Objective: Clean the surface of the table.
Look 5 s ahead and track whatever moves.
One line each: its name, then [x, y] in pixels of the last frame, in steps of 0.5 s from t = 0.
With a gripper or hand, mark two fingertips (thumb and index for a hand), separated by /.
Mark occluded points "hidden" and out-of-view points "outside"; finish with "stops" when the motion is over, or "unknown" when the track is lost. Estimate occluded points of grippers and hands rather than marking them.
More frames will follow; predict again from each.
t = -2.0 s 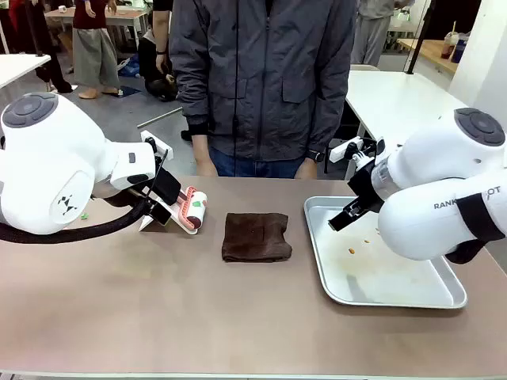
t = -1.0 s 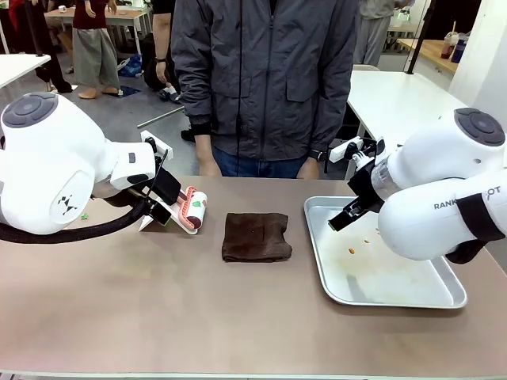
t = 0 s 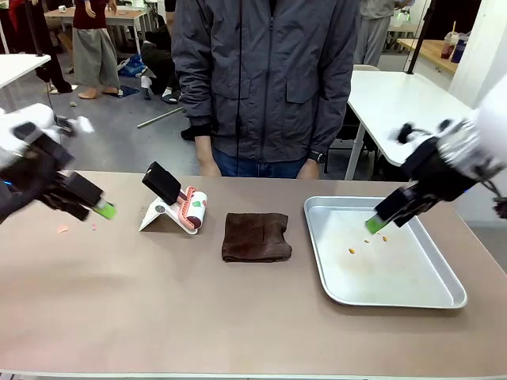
robot's left gripper: [116, 221]/[93, 220] [22, 157]/[21, 186] outside outside outside [70, 136]/[58, 165] [130, 157]/[112, 179] [144, 166]/[125, 185] [144, 166]/[125, 185] [150, 165]/[129, 186] [162, 168]/[142, 188]
robot's right gripper: [393, 224]/[368, 230] [460, 190]/[459, 158] outside outside outside [417, 193]/[410, 174] [324, 209]/[303, 197] [296, 221]/[269, 203] [295, 222]/[267, 204] [291, 230]/[262, 214] [286, 228]/[254, 214]

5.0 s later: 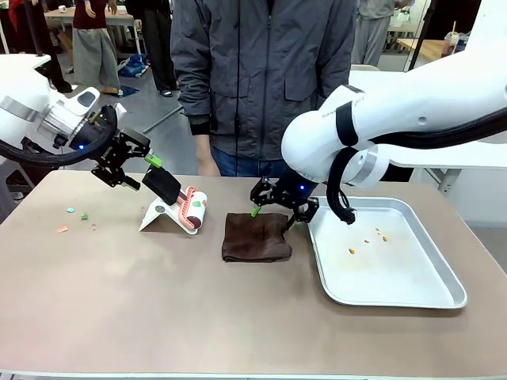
pink lint roller with black handle: [179, 197] [179, 197] [179, 197] [179, 197] [179, 197] [179, 197] [180, 196] [180, 196] [184, 177] [159, 159] [118, 158]
brown cloth: [256, 237] [256, 237] [256, 237] [256, 237] [256, 237] [257, 237] [258, 237] [258, 237] [259, 233] [254, 202] [292, 195]
robot's left gripper: [162, 168]/[142, 188] [168, 167]/[149, 187] [171, 171]/[152, 191] [172, 172]/[153, 192] [171, 180]/[161, 189] [166, 184]/[164, 185] [168, 183]/[163, 188] [169, 183]/[164, 187] [170, 165]/[166, 171] [145, 147]/[143, 155] [95, 143]/[96, 151]
robot's right gripper: [286, 228]/[254, 214] [292, 230]/[259, 222] [289, 234]/[256, 228] [288, 234]/[255, 229] [288, 235]/[257, 230] [282, 235]/[261, 231] [272, 232]/[267, 232] [271, 232]/[268, 232] [271, 225]/[267, 223] [254, 184]/[253, 180] [294, 172]/[295, 167]

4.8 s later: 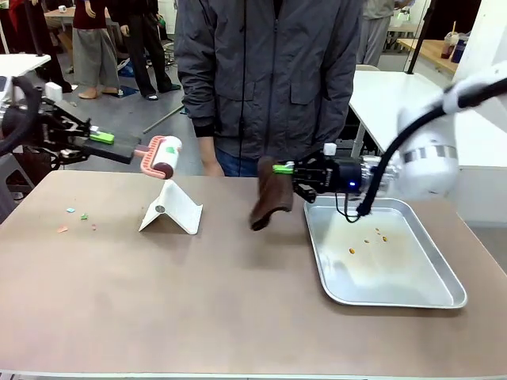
pink lint roller with black handle: [133, 152] [95, 167] [48, 177] [9, 187] [7, 194] stops
brown cloth: [272, 192] [323, 198] [373, 210] [413, 219] [419, 217] [418, 218] stops
hand on the right: outside [300, 183]/[307, 192] [299, 182]/[306, 192] [299, 182]/[305, 191] [298, 181]/[304, 191] [297, 181]/[303, 191] [297, 181]/[303, 191] [293, 178]/[300, 186] [313, 155]/[336, 173] [322, 151]/[351, 173] [323, 151]/[353, 173]
robot's left gripper: [114, 142]/[114, 150] [74, 157]/[76, 166] [2, 151]/[6, 160] outside outside stops
robot's right gripper: [273, 175]/[274, 171] [326, 179]/[327, 174] [380, 200]/[380, 195] [420, 200]/[421, 195] stops

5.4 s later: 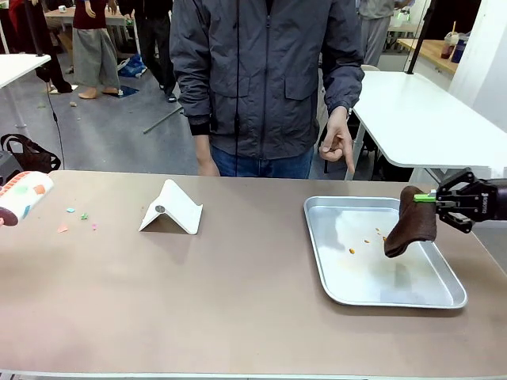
brown cloth: [412, 222] [410, 226] [407, 230] [396, 234] [380, 236] [363, 239] [352, 242] [349, 244] [365, 245] [385, 244] [397, 239]
hand on the left: [219, 181]/[212, 191] [218, 182]/[211, 191] [217, 183]/[210, 192] [213, 186]/[206, 195] [206, 190]/[200, 200] [200, 195]/[193, 204] [200, 192]/[194, 202] [208, 187]/[201, 196] [231, 184]/[224, 193] [240, 183]/[233, 192] [230, 181]/[223, 191]
hand on the right: [323, 150]/[353, 173] [322, 153]/[350, 175] [320, 156]/[348, 177] [315, 163]/[338, 181] [309, 173]/[323, 187] [302, 183]/[307, 192] [301, 185]/[307, 194] [303, 184]/[309, 193] [316, 184]/[322, 194] [324, 186]/[329, 195] [313, 184]/[318, 194]
robot's right gripper: [413, 205]/[413, 201] [410, 211]/[407, 208] [407, 214]/[404, 213] [393, 223]/[390, 221] [367, 232]/[365, 231] [344, 234]/[341, 232] [326, 237]/[324, 235] [336, 241]/[334, 239] [357, 242]/[355, 241] [385, 240]/[383, 238] [393, 227]/[392, 224]

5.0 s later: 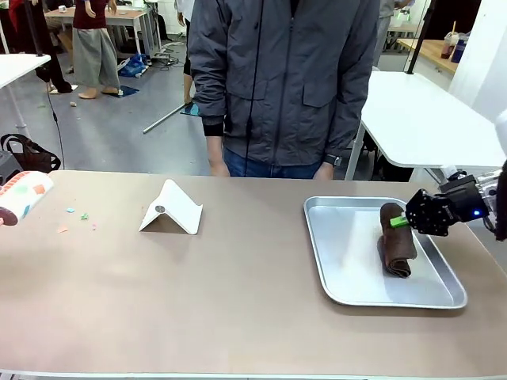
pink lint roller with black handle: [7, 194] [7, 194] [7, 194] [7, 194] [7, 194] [7, 194] [6, 196] [2, 203] [8, 206] [15, 210] [25, 210]
brown cloth: [397, 239] [403, 214] [407, 210] stops
robot's right gripper: [393, 227]/[392, 224] [403, 199]/[404, 196] [413, 192]/[414, 189] stops

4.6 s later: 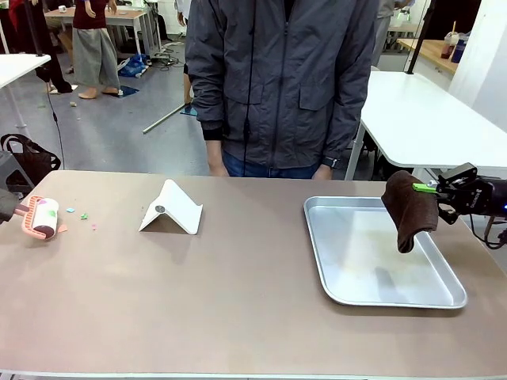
pink lint roller with black handle: [16, 211] [28, 210] [40, 209] [55, 208] [77, 206] [79, 201] [61, 189] [19, 190] [1, 200] [0, 203] [13, 195]
robot's left gripper: outside outside [15, 202]/[10, 208] [39, 201]/[35, 207] [63, 200]/[59, 205] [68, 198]/[64, 204] [43, 180]/[40, 186] outside outside outside outside

